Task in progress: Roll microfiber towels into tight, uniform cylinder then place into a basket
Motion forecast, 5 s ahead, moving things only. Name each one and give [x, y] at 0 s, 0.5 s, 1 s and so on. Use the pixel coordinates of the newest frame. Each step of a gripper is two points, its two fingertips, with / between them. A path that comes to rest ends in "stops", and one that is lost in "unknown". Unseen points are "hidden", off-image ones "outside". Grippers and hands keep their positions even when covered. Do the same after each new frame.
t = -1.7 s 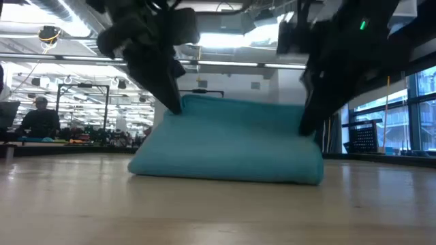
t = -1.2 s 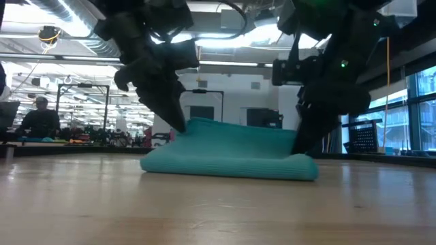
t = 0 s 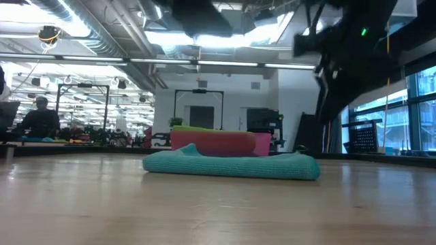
robot's left gripper: [231, 40]/[231, 36] outside [245, 36]/[246, 32] [248, 57]/[248, 53] [228, 115]/[226, 114] [201, 131]/[196, 134] [173, 143]/[157, 152] [170, 151]/[151, 164] [173, 165]/[155, 181] [160, 181]/[159, 182] [160, 177]/[160, 177]
robot's right gripper: [322, 126]/[319, 123] [292, 64]/[286, 67] [288, 80]/[284, 83] [275, 103]/[271, 106] [265, 140]/[264, 140] [267, 128]/[266, 130] [291, 111]/[281, 117] [304, 169]/[289, 158] [307, 187]/[293, 173] [306, 188]/[293, 173] [301, 183]/[297, 178]

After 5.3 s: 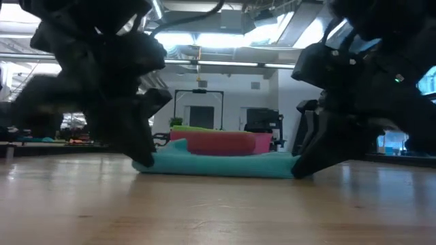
teal microfiber towel: [223, 163] [213, 144] [221, 149] [223, 156] [218, 158] [215, 151] [215, 151] [215, 152] [214, 153] stops
robot's left gripper: [151, 168]/[151, 168] [125, 123]/[124, 123] [148, 119]/[148, 119] [148, 170]/[148, 170] [169, 149]/[165, 146] [194, 113]/[185, 110] [212, 97]/[199, 98] [239, 141]/[235, 149] [229, 147]/[227, 156] [215, 160]/[212, 169] [215, 161]/[212, 169]
robot's right gripper: [302, 182]/[301, 181] [300, 135]/[300, 136] [301, 140]/[300, 140] [290, 163]/[290, 164] [283, 169]/[283, 169] [282, 169]/[282, 169] [278, 167]/[278, 168] [278, 167]/[279, 168] [278, 167]/[279, 168] [262, 139]/[262, 145] [268, 85]/[259, 94]

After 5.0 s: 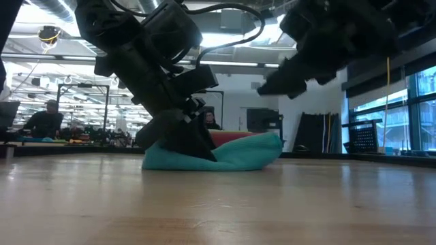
teal microfiber towel: [213, 154] [212, 157] [208, 154] [207, 154] [208, 156] [208, 158] [208, 158] [203, 155] [191, 154] [183, 153] [181, 154]
robot's left gripper: [215, 161]/[212, 169] [217, 160]/[213, 168] [221, 119]/[219, 126] [214, 122]/[209, 132] [216, 145]/[213, 164] [204, 153]/[201, 168] [198, 168]/[198, 169] [196, 168]/[196, 168] [182, 161]/[182, 161] [178, 152]/[178, 152] [171, 159]/[171, 159]
robot's right gripper: [267, 80]/[258, 90] [247, 141]/[247, 141] [248, 164]/[248, 164] [247, 164]/[248, 165] [248, 166]/[249, 166] [249, 166]/[249, 166] [245, 155]/[245, 156] [253, 108]/[253, 108] [255, 84]/[255, 85] [246, 91]/[246, 92] [204, 130]/[204, 131]

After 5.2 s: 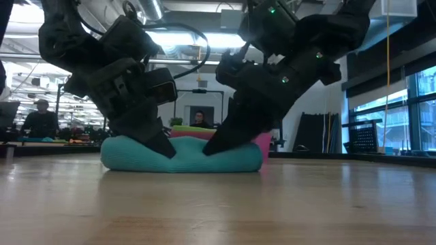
teal microfiber towel: [181, 155] [191, 150] [191, 152] [193, 153] [197, 154] [202, 156] [206, 157] [206, 154] [205, 154] [208, 102] [215, 96]
robot's left gripper: [174, 160]/[174, 158] [195, 147]/[191, 139] [196, 113]/[192, 111] [190, 132]/[182, 143] [201, 153]/[194, 171] [194, 156]/[187, 177] [194, 169]/[190, 180] [192, 179]/[192, 179] [195, 173]/[195, 173] [205, 100]/[205, 100] [210, 77]/[210, 77]
robot's right gripper: [207, 152]/[207, 152] [218, 164]/[218, 164] [219, 164]/[219, 164] [218, 164]/[219, 164] [219, 164]/[219, 164] [218, 164]/[219, 164] [216, 162]/[216, 162] [222, 77]/[222, 81] [240, 58]/[238, 65] [267, 7]/[266, 13] [273, 5]/[272, 11]

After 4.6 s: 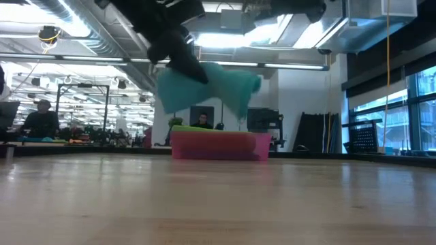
teal microfiber towel: [208, 88] [216, 98] [214, 116] [212, 126] stops
robot's left gripper: [207, 84]/[207, 84] [212, 79]/[212, 79] [218, 116]/[218, 116] [210, 131]/[209, 133] [209, 126]/[207, 132] [209, 96]/[208, 101] [197, 1]/outside outside [135, 1]/outside [130, 36]/[123, 25] [128, 62]/[120, 52]
robot's right gripper: [272, 6]/[271, 11] [273, 5]/[272, 11] [276, 11]/[275, 15] [275, 11]/[274, 16] [275, 12]/[274, 17] [275, 12]/[274, 17] outside outside [364, 10]/[358, 15] [365, 57]/[359, 60] [364, 55]/[358, 58]

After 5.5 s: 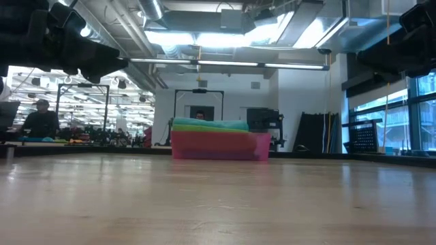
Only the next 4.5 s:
robot's right gripper: [364, 55]/[358, 58] [364, 55]/[358, 59] outside outside stops

